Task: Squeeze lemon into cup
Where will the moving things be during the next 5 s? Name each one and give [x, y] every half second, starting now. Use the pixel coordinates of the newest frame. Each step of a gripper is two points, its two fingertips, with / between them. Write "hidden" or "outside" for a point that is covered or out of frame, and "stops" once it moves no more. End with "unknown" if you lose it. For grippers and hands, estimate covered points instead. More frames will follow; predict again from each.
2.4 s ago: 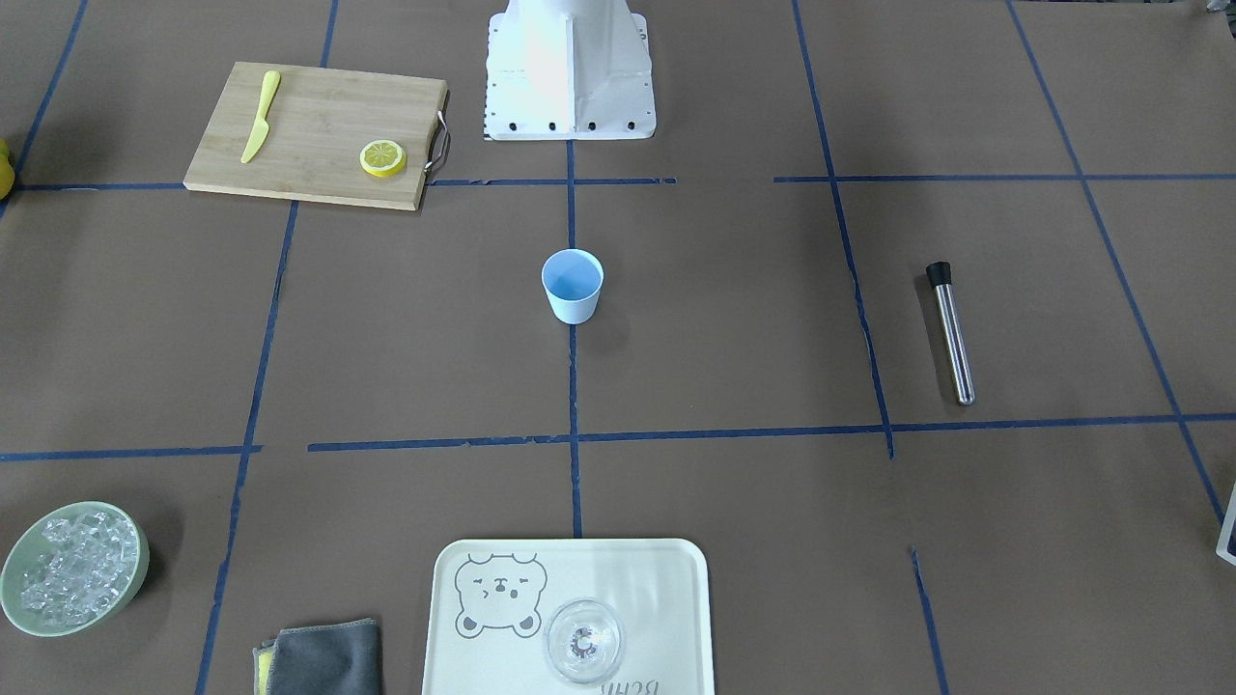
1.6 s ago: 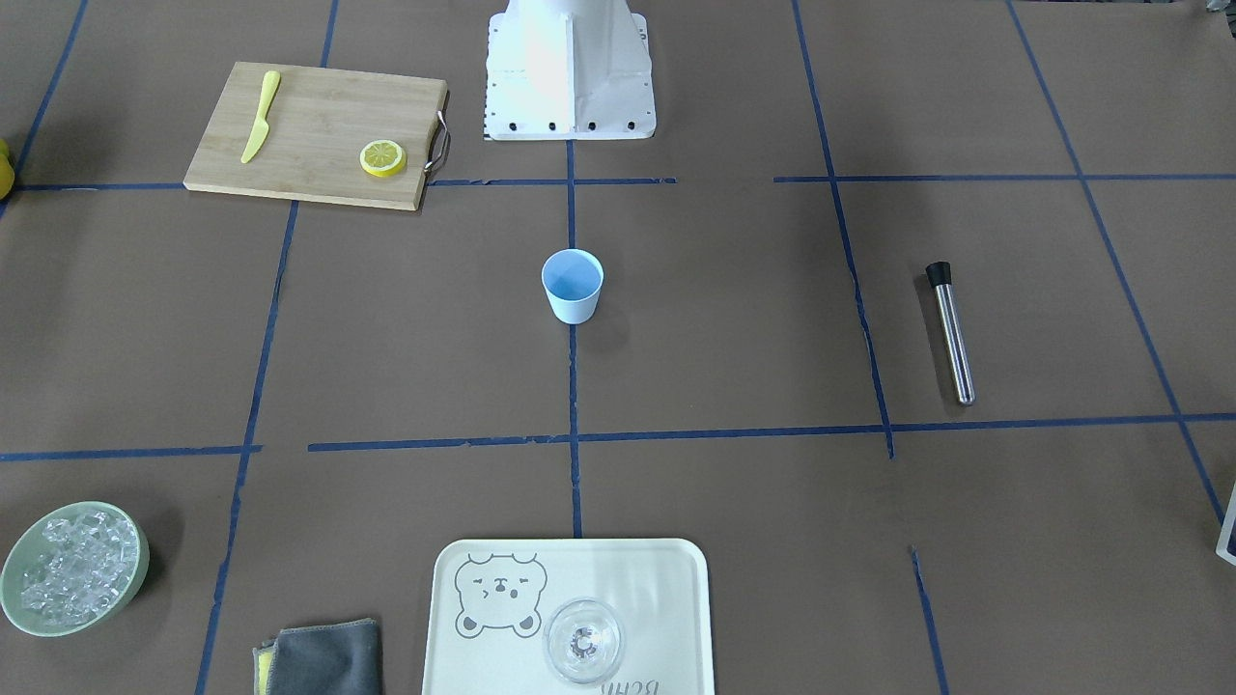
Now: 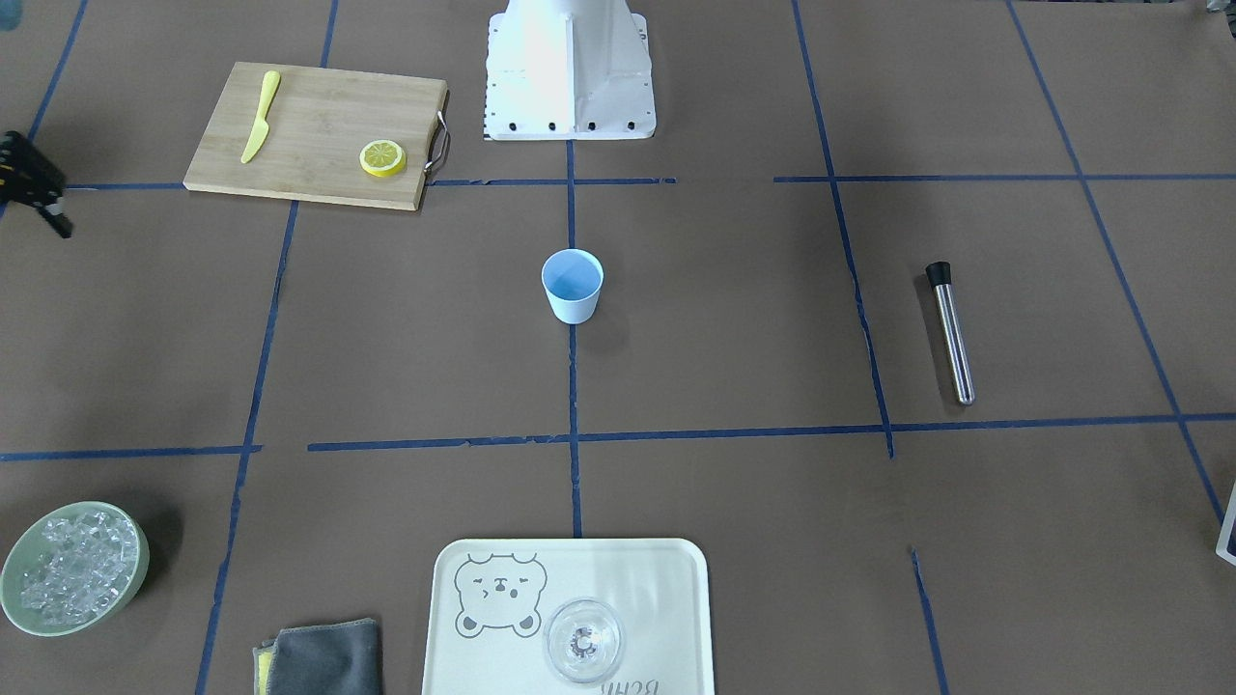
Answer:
yellow lemon slice: [382, 154] [382, 154] [382, 154] [382, 154] [382, 154] [382, 154] [382, 154] [382, 154] [382, 154] [388, 155] [421, 157]
robot's right gripper: [68, 234]/outside [270, 201]/[196, 215] [374, 164]/[306, 170] [421, 154]/[357, 158] [397, 162]/[334, 165] [397, 164]/[337, 166] [404, 158]/[347, 160] [406, 156]/[351, 159] [407, 157]/[363, 160] [407, 157]/[367, 160] [407, 143]/[366, 147]

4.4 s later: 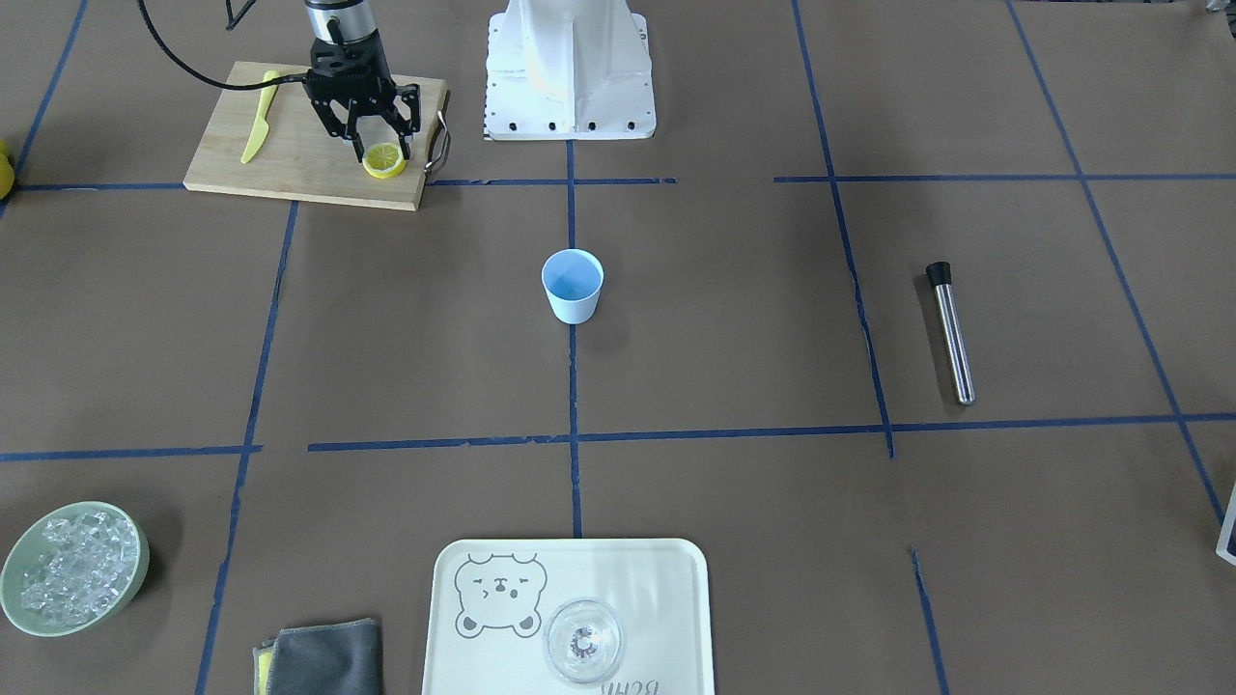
yellow lemon slice: [382, 158] [390, 157] [398, 157] [423, 171] [455, 190] [487, 214] [519, 242] [550, 270] [572, 289] stops
yellow lemon slice: [382, 154] [415, 157] [447, 160] [490, 170] [538, 184] [564, 191] hidden hidden hidden [564, 191] [564, 191]
robot's right gripper: [406, 158]/[366, 160] [409, 146]/[368, 149] [408, 144]/[381, 144] [442, 154]/[436, 154] [464, 175]/[458, 175] [507, 202]/[500, 202] [568, 253]/[561, 252] [581, 263]/[563, 262] [606, 247]/[537, 245] [540, 241]/[462, 249] [343, 299]/[253, 321]

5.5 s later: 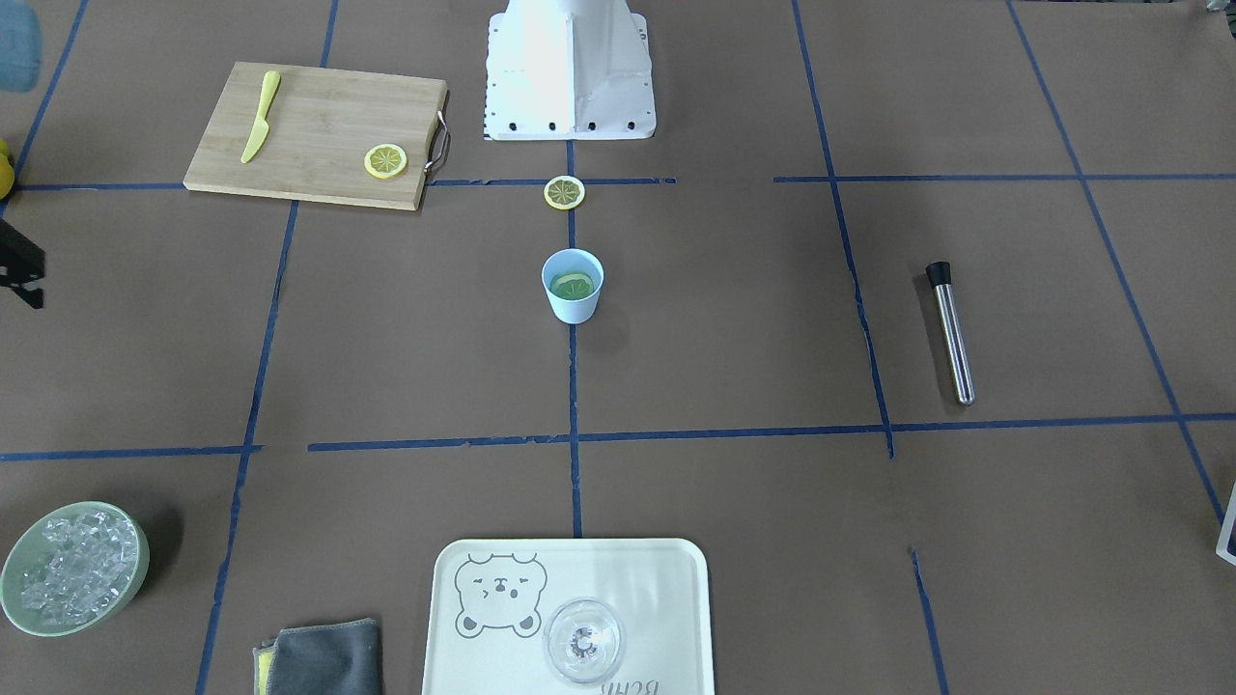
steel muddler with black tip: [950, 332] [950, 332] [950, 332] [950, 332] [950, 332] [948, 330] [946, 327] [945, 325] [906, 311] [849, 294] [733, 268]
robot's left gripper: outside [1223, 306]/[1135, 274] [1109, 337]/[1040, 327] [1043, 367]/[990, 363] [992, 377]/[942, 373] [984, 377]/[937, 373] [975, 377]/[942, 375] [959, 372]/[939, 369] [919, 357]/[897, 349] [855, 328]/[832, 312] [738, 269]/[719, 246]
robot's right gripper: [36, 301]/outside outside outside outside outside outside outside outside outside outside outside

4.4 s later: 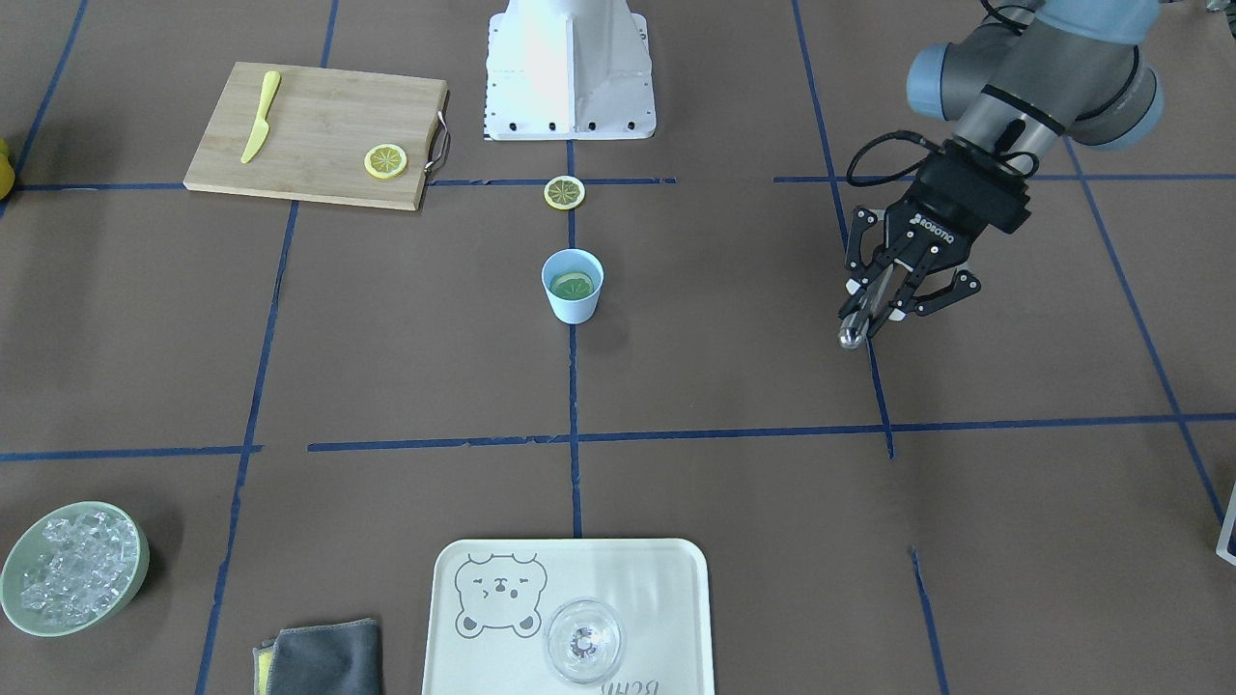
steel muddler with black tip: [871, 299] [755, 273] [638, 247] [579, 239] [553, 245] [554, 262] [560, 277] [577, 285] [594, 294] [631, 303] [750, 310]
robot's left gripper: [865, 336]/[842, 321] [776, 280]/[756, 258] [605, 245]/[591, 221] [548, 242]/[535, 222] [534, 245]/[521, 225] [539, 272]/[525, 254] [538, 273]/[525, 256] [534, 251]/[519, 231] [552, 274]/[533, 254] [621, 330]/[599, 314] [766, 359]/[742, 348]

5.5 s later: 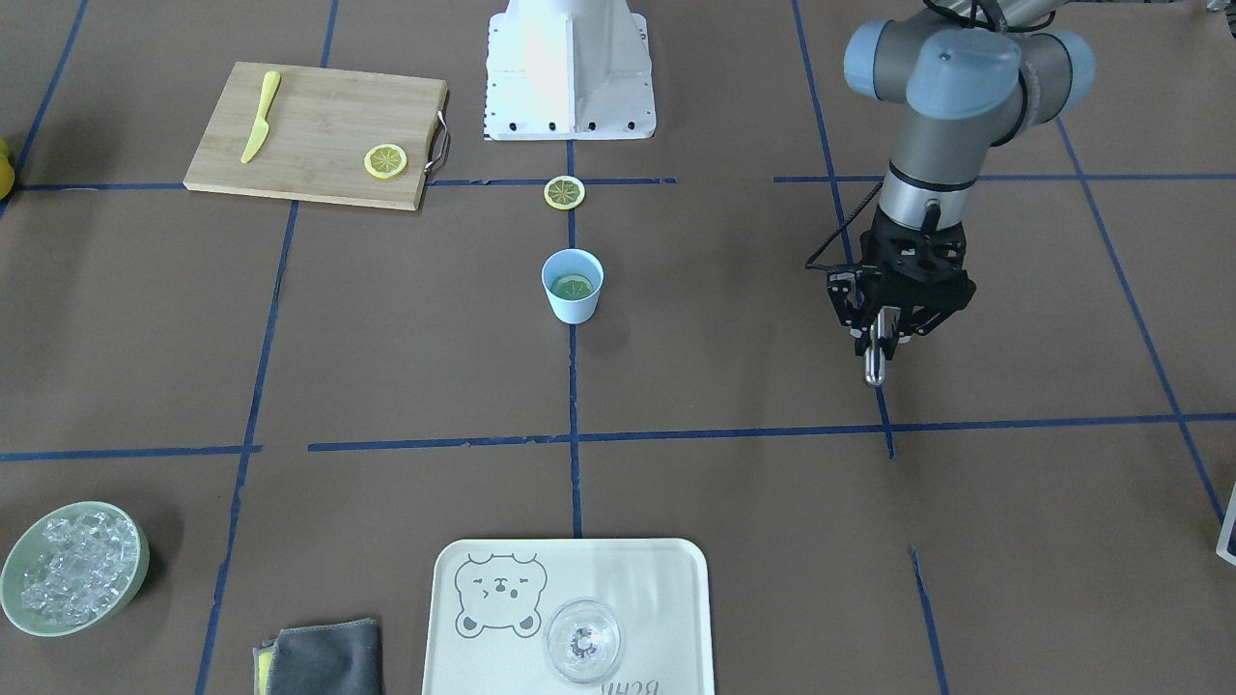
steel muddler with black tip: [879, 319] [897, 321] [915, 323] stops
robot's left gripper: [886, 357]/[862, 354] [930, 350]/[908, 350] [946, 365]/[925, 366] [951, 367]/[920, 368] [1025, 365]/[950, 361] outside/[1204, 333] outside outside outside outside outside

